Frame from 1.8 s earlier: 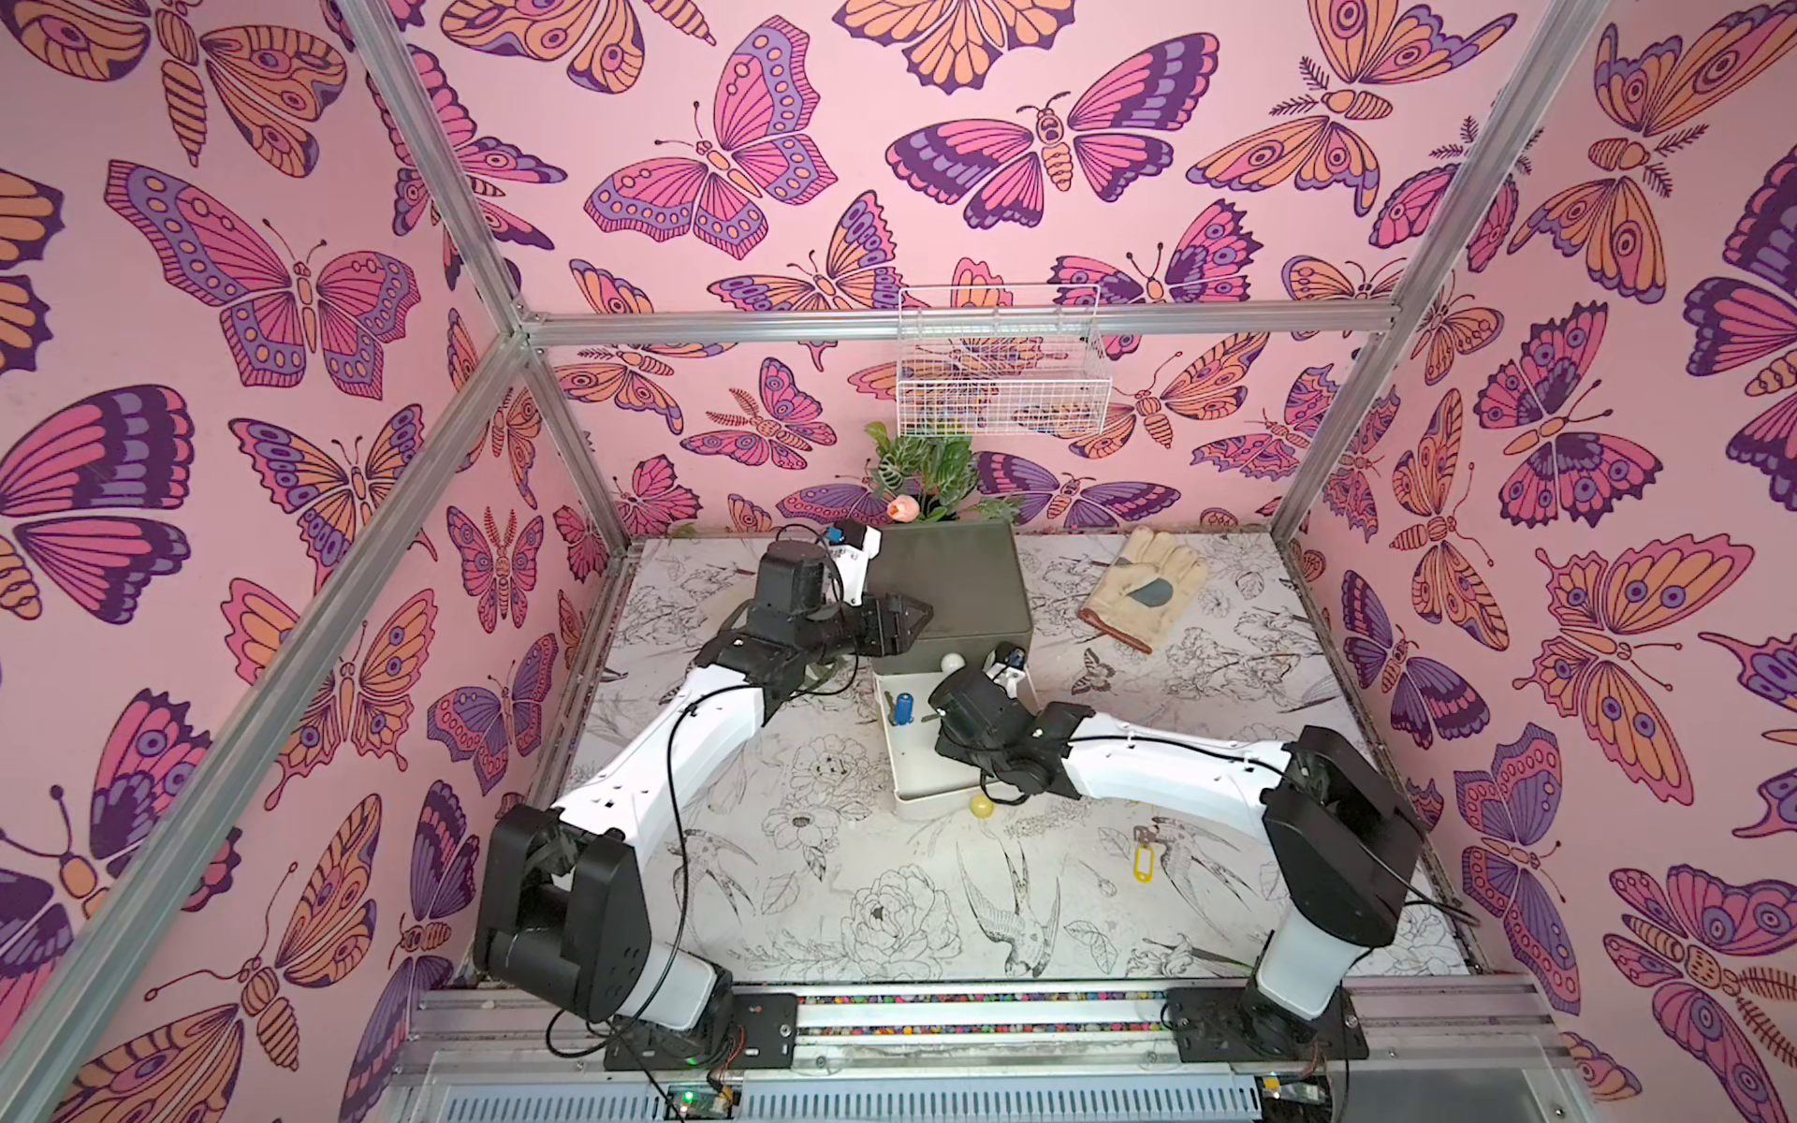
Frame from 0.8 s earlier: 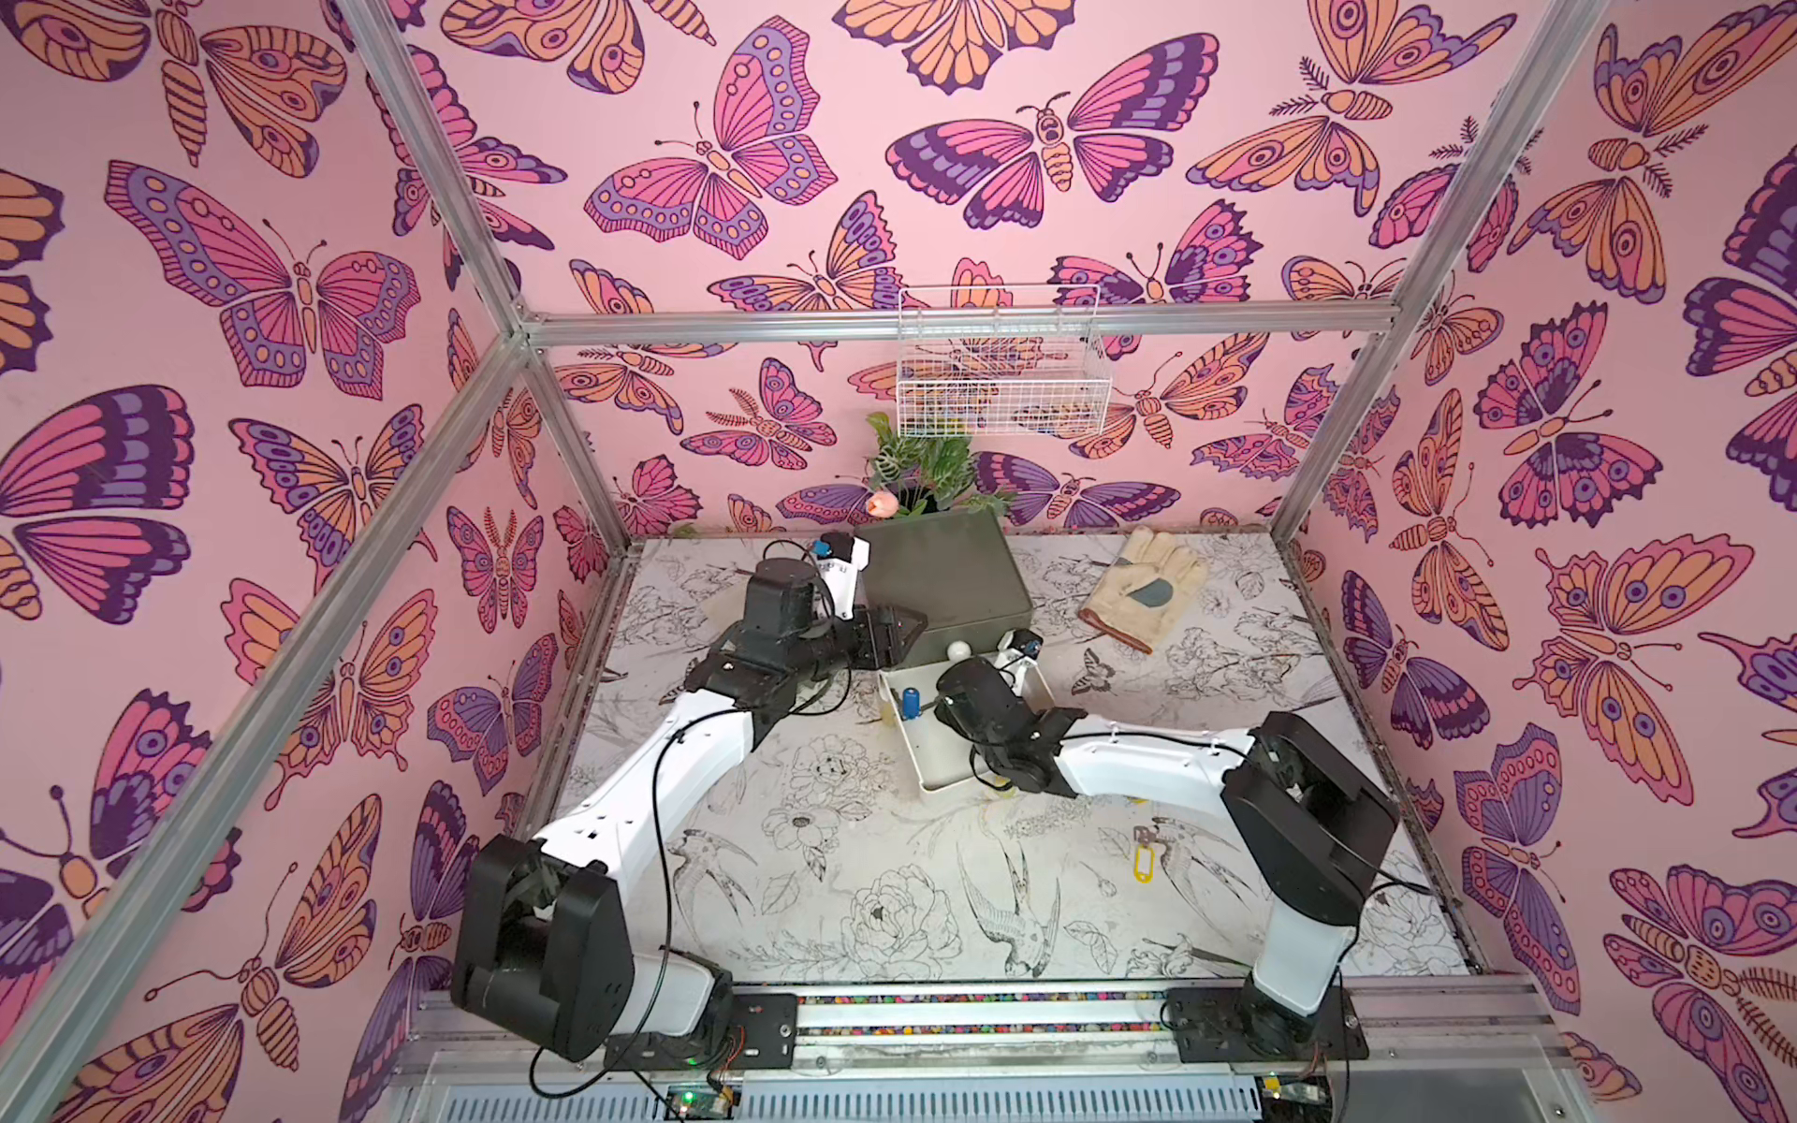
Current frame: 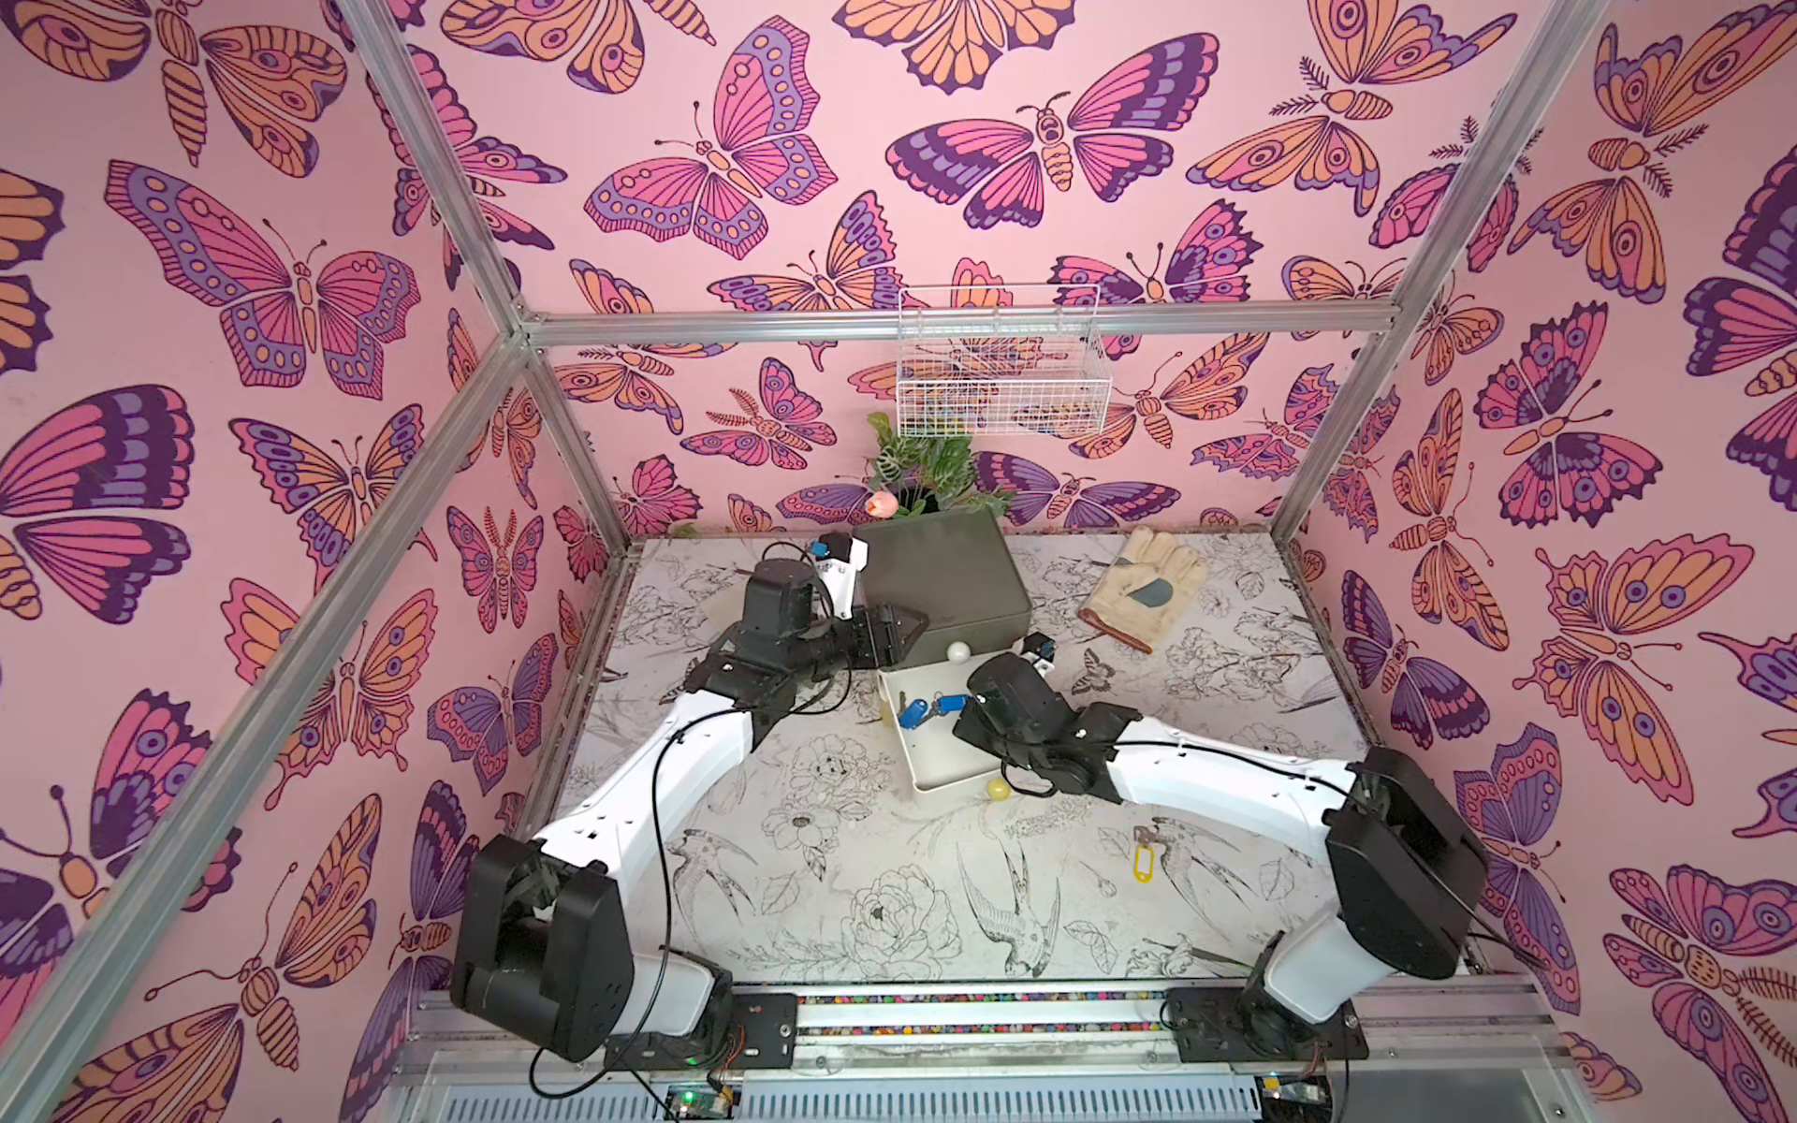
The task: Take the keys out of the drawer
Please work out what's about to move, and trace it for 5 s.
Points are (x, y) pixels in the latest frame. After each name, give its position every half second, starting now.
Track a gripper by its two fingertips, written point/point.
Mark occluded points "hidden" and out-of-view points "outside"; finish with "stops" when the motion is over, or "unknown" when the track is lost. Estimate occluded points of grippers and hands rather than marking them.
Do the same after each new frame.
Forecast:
left gripper: (927, 629)/(927, 615) (918, 643)/(918, 626) (904, 724)/(898, 705) (902, 728)/(897, 709) (896, 729)/(892, 712) (890, 730)/(887, 716) (889, 736)/(887, 722) stops
right gripper: (955, 730)/(971, 707) (907, 724)/(924, 705) (924, 733)/(938, 710) (951, 736)/(964, 712) (940, 730)/(951, 708) (929, 724)/(938, 705) (927, 728)/(933, 708) (922, 737)/(921, 717) (917, 741)/(911, 721) (945, 743)/(939, 728) (1012, 749)/(1010, 736)

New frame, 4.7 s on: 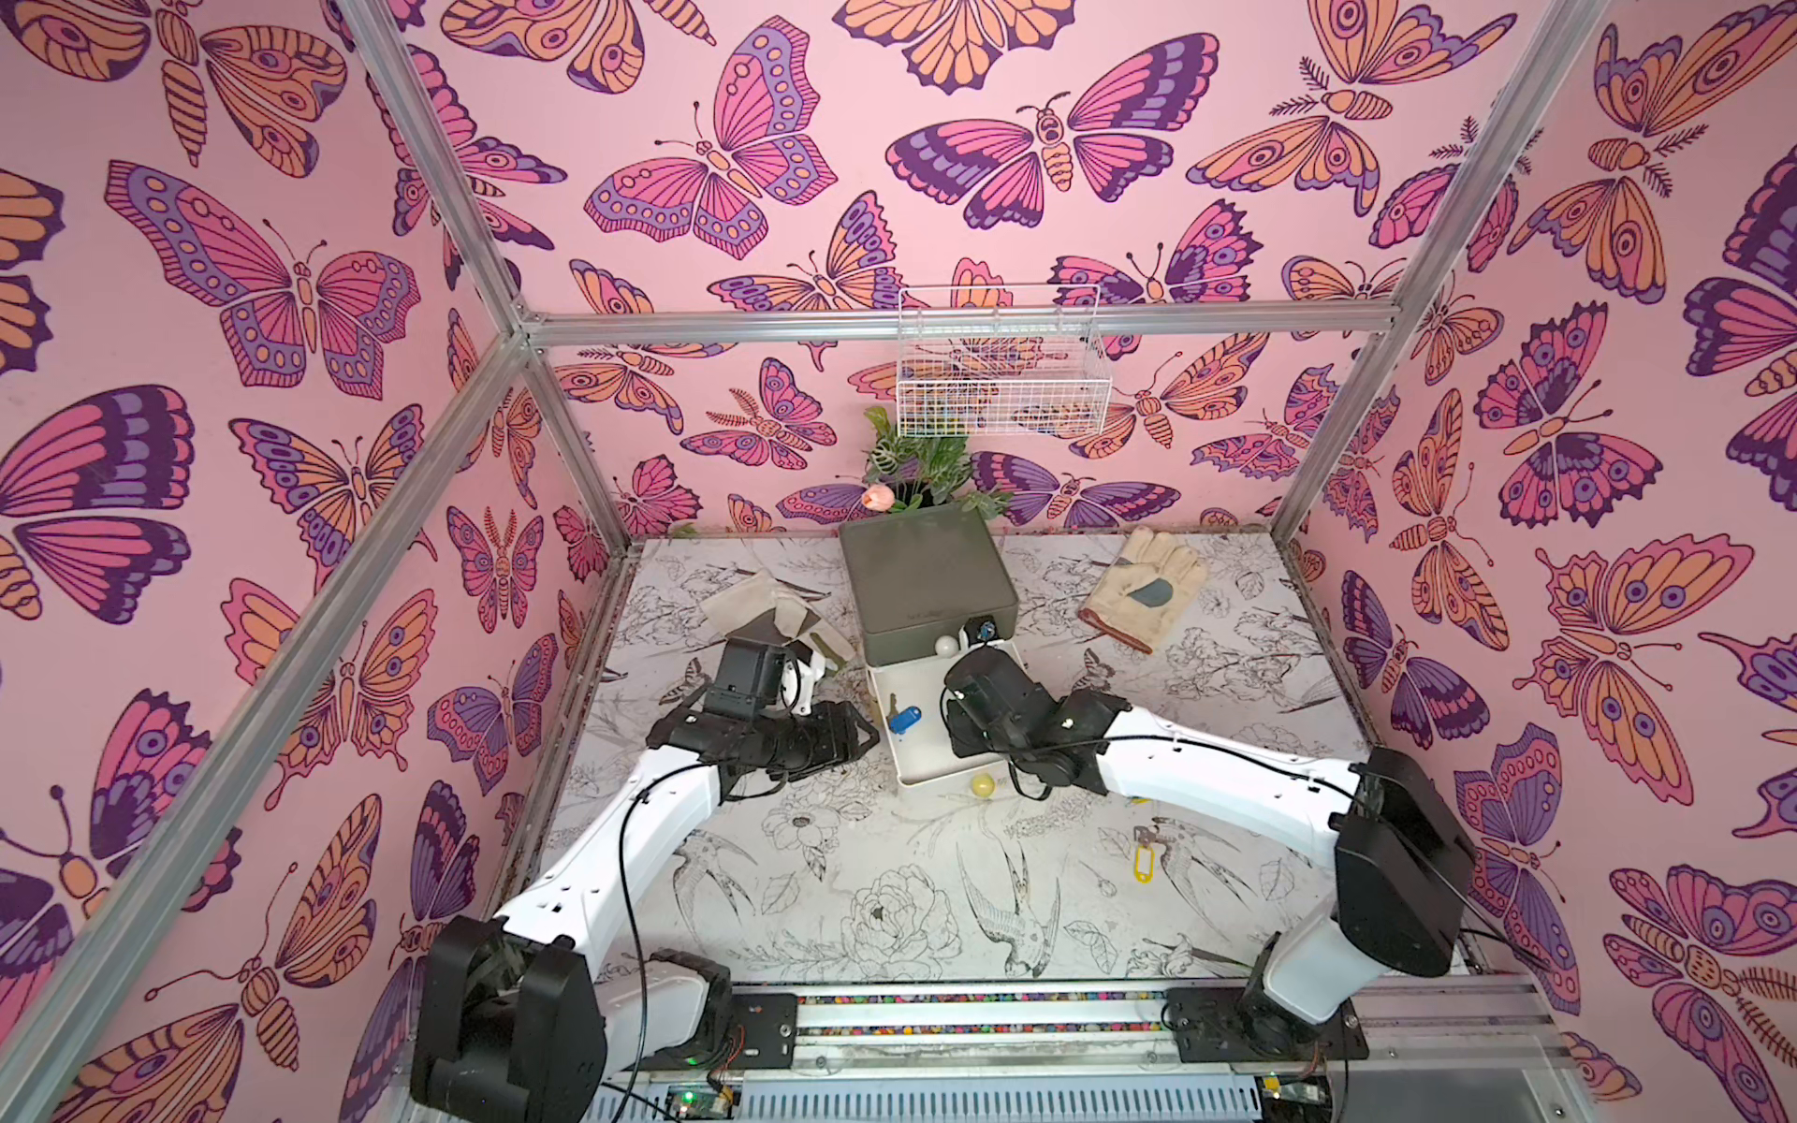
key with blue tag: hidden hidden (1082, 784) (1071, 845) stops
left gripper: (879, 741)/(876, 727) (875, 736)/(873, 722) (879, 734)/(876, 720) (885, 734)/(882, 720) (878, 724)/(875, 709) (873, 710)/(868, 693) (872, 714)/(866, 698) (869, 721)/(863, 704) (846, 731)/(840, 713) (812, 749)/(807, 729) (809, 758)/(803, 738)
right gripper: (957, 744)/(952, 730) (1040, 751)/(1040, 739) (1086, 790)/(1089, 779) (1080, 829)/(1077, 807) (1055, 783)/(1040, 748) (986, 740)/(968, 707) (933, 743)/(924, 711) (908, 751)/(901, 716) (883, 759)/(878, 723) (872, 755)/(870, 730) (888, 759)/(884, 740)

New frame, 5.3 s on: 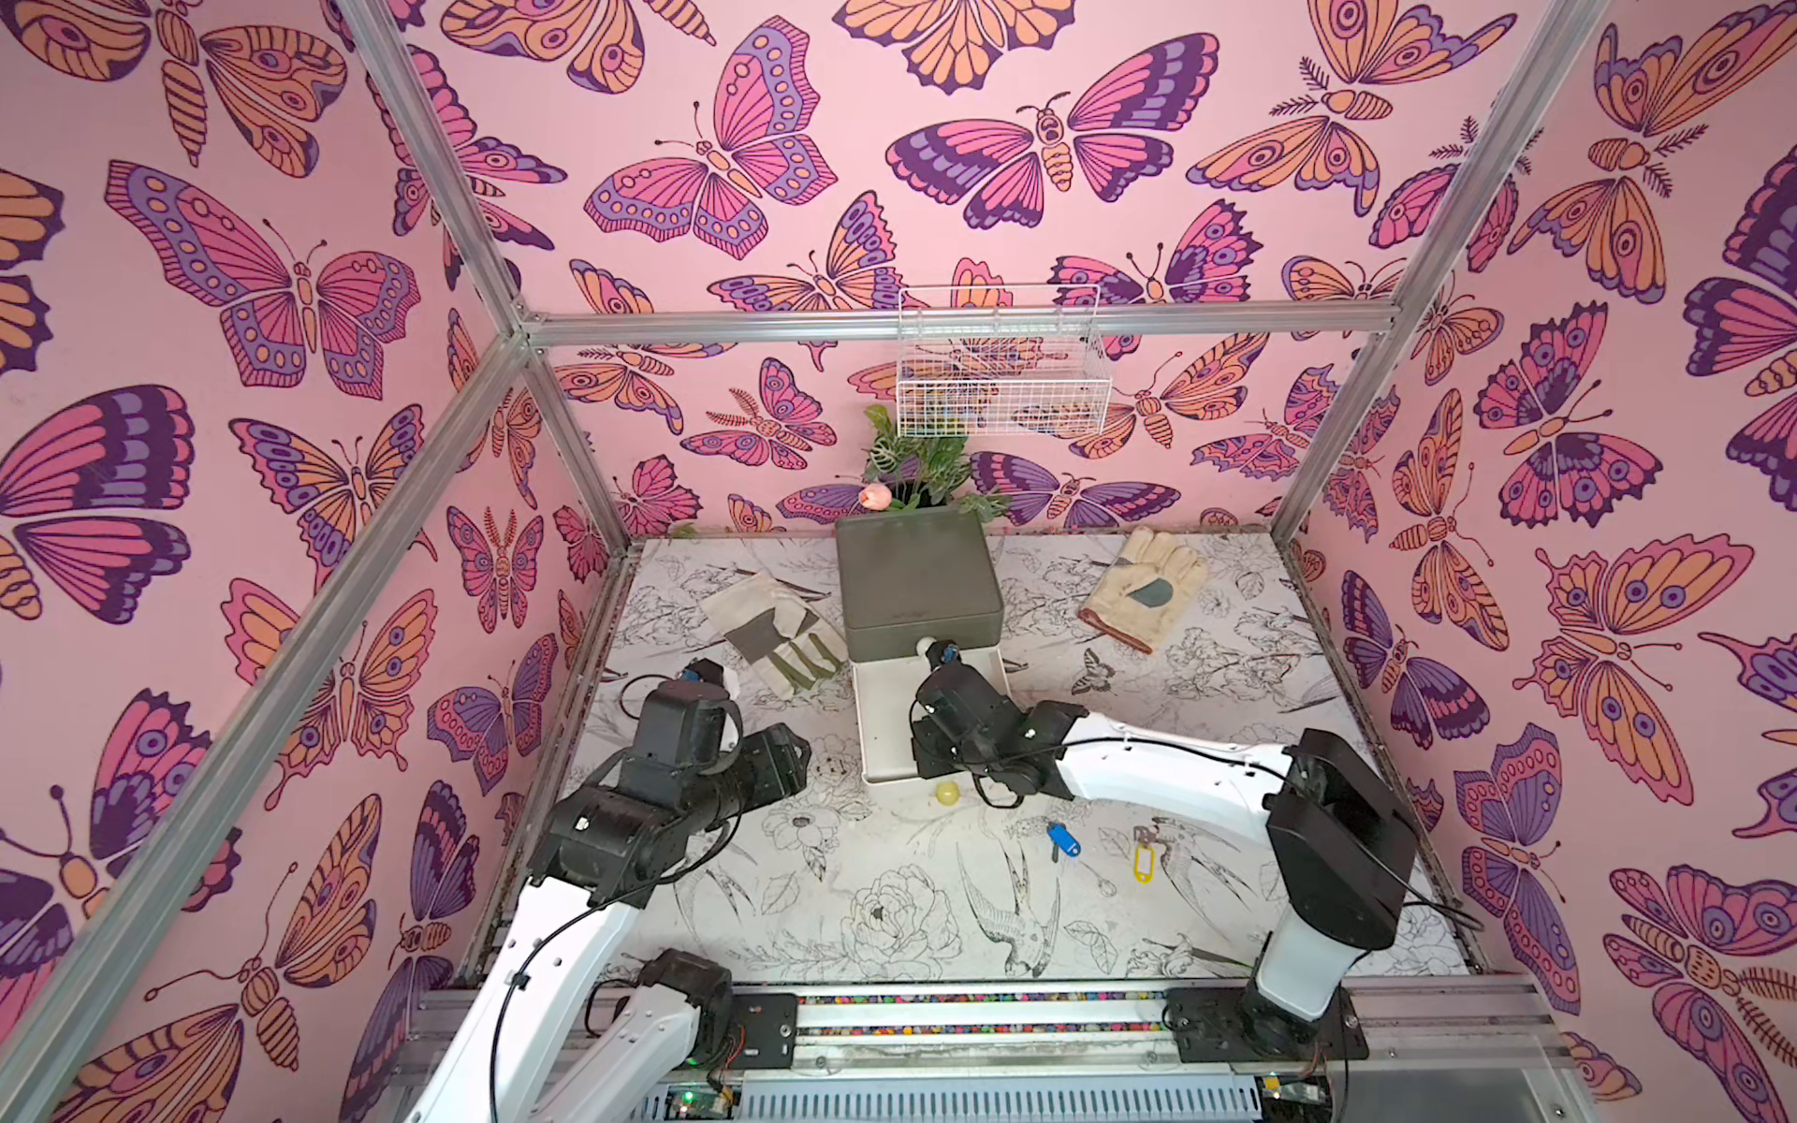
key with blue tag: hidden (949, 761) hidden hidden hidden hidden (940, 763) (939, 760) (939, 757) (931, 756) (901, 760)
left gripper: (809, 758)/(803, 738) (817, 761)/(812, 741) (819, 761)/(813, 741) (821, 766)/(817, 744) (825, 789)/(833, 760) (830, 812)/(849, 776) (835, 826)/(862, 786) (840, 801)/(862, 770) (844, 775)/(862, 754) (848, 754)/(861, 740) (849, 748)/(860, 734)
right gripper: (924, 766)/(918, 750) (929, 755)/(921, 741) (922, 768)/(930, 760) (917, 775)/(940, 773) (925, 764)/(948, 761) (934, 753)/(956, 750) (941, 743)/(964, 740) stops

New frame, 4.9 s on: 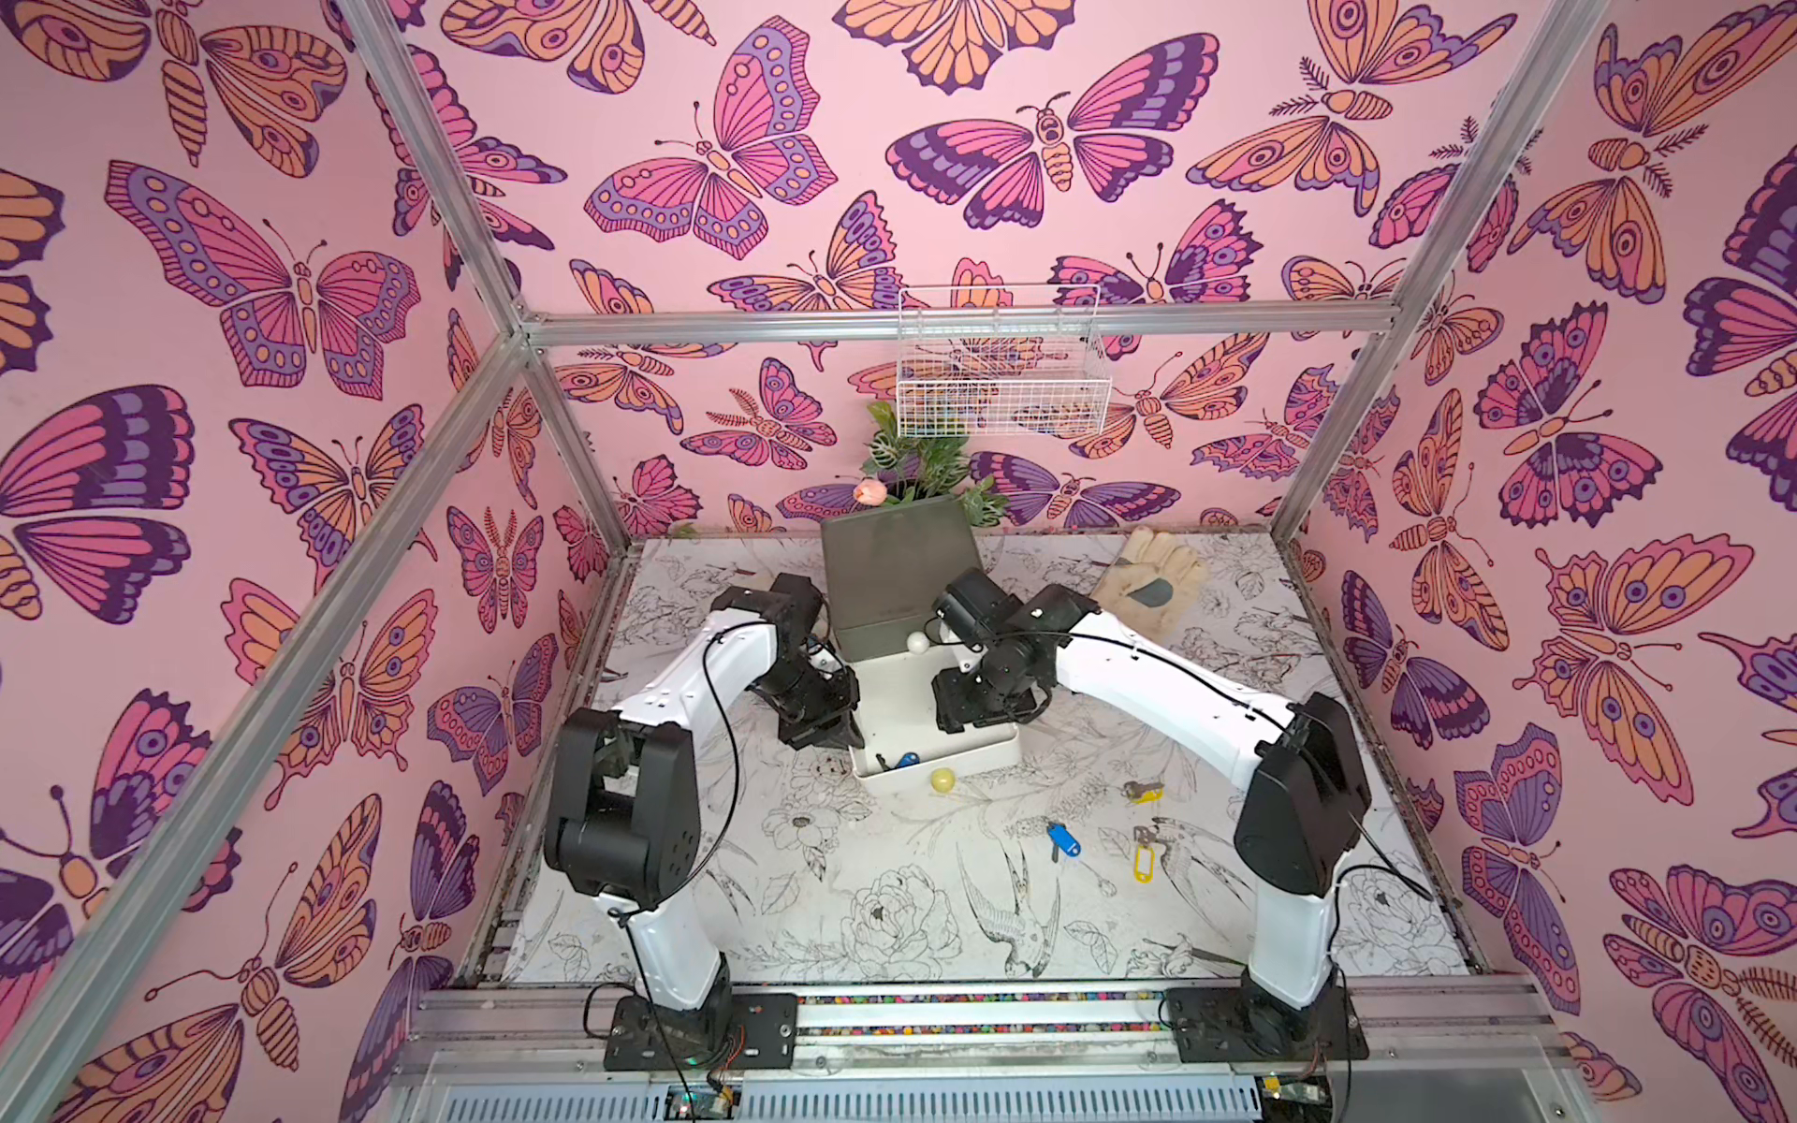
gray cabinet with white drawer: (915, 634) (918, 632) (921, 631) (925, 630) (926, 628) (924, 626) (921, 624) (921, 623) (940, 626) (955, 628) (955, 629)
key with blue tag: (901, 761) (901, 758) (904, 758) (906, 758) (907, 756) (907, 752) (907, 748) (907, 747) (963, 751) (1001, 748) (1008, 751)
left gripper: (848, 750)/(859, 736) (851, 744)/(862, 730) (855, 745)/(867, 731) (859, 746)/(873, 732) (857, 739)/(872, 725) (845, 721)/(862, 706) (833, 703)/(853, 686) (823, 699)/(842, 682) (827, 715)/(854, 692) stops
right gripper: (946, 733)/(974, 727) (921, 750)/(949, 744) (924, 756)/(957, 747) (927, 763)/(964, 750) (932, 760)/(971, 747) (940, 742)/(976, 734) (947, 725)/(982, 721) (994, 727)/(1030, 719) (1031, 704)/(1068, 698) (1041, 695)/(1078, 689) (1017, 723)/(1051, 708)

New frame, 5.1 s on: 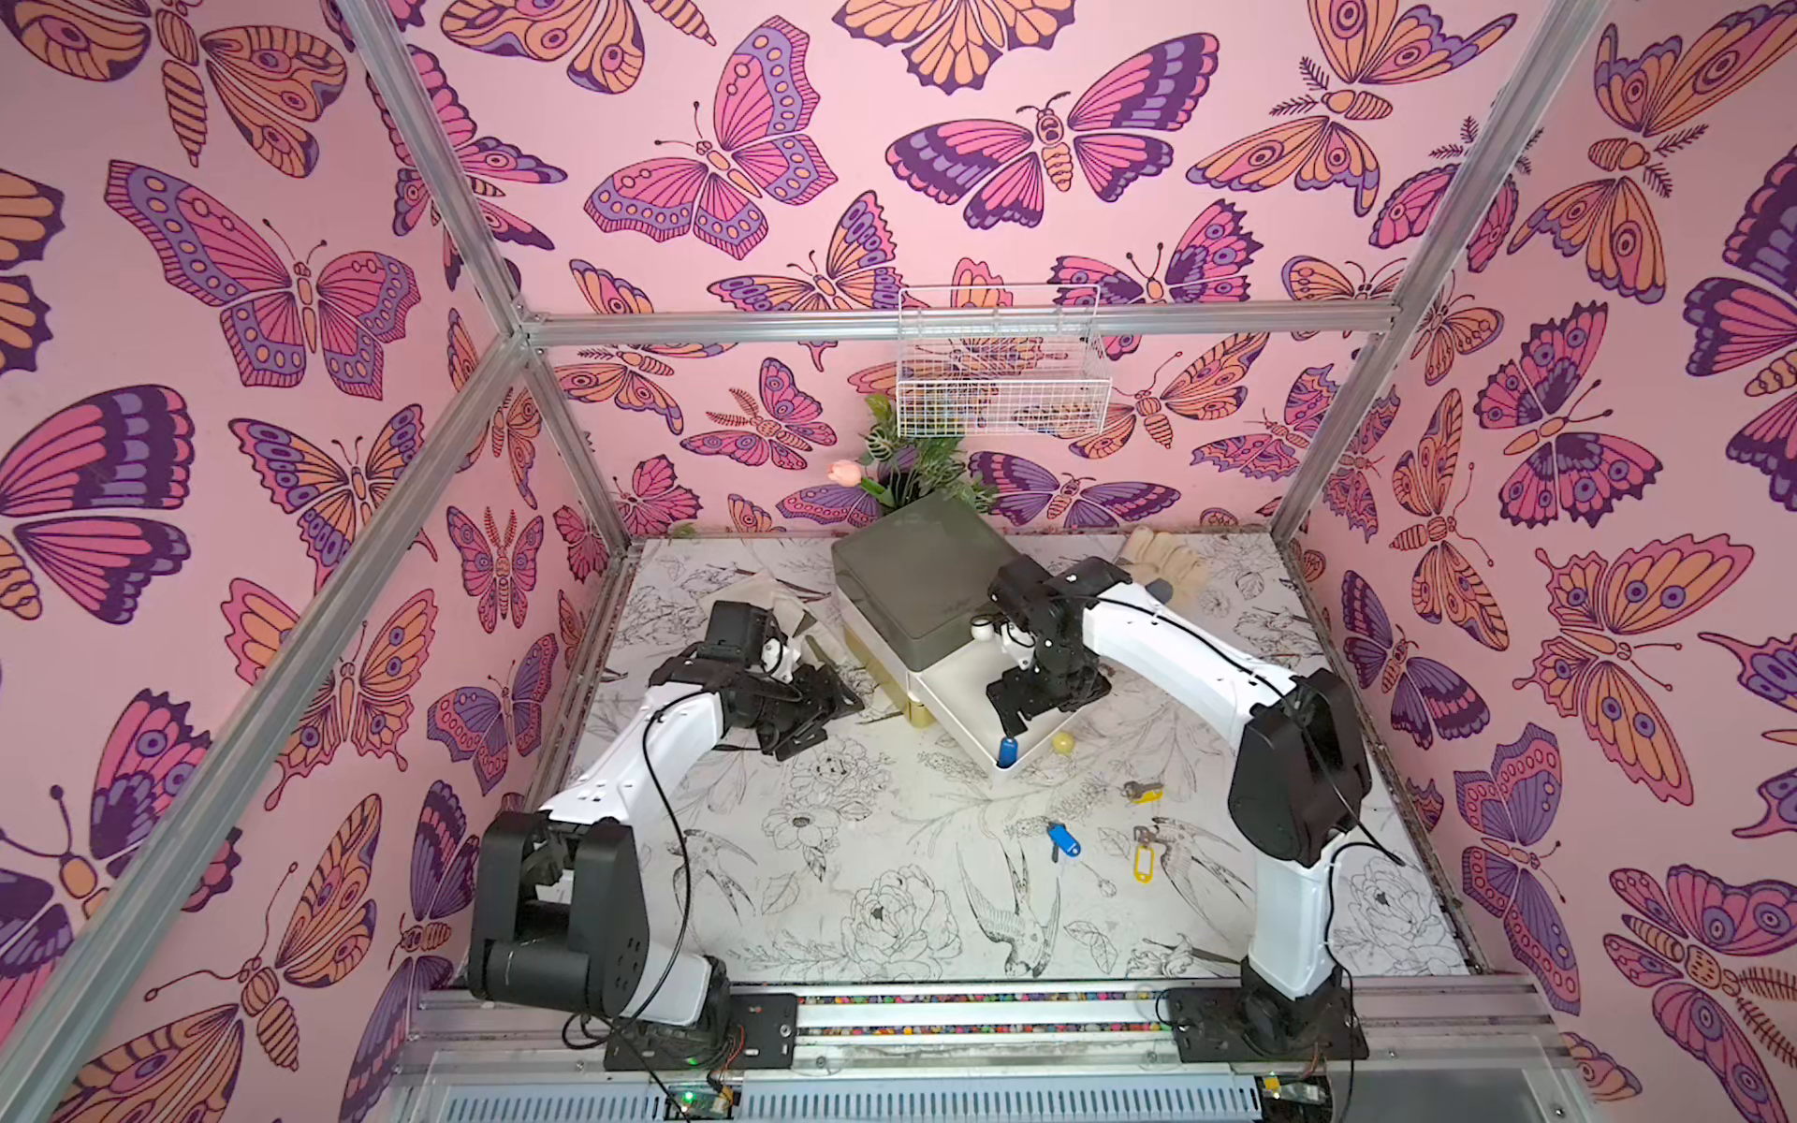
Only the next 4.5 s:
key with blue tag: (1008, 752) (968, 773) (940, 773) (935, 772) (935, 772) hidden hidden hidden (935, 772) hidden
right gripper: (1011, 730)/(1045, 713) (1004, 751)/(1035, 732) (978, 748)/(1011, 731) (955, 749)/(983, 736) (935, 772)/(960, 758) (931, 786)/(958, 770) stops

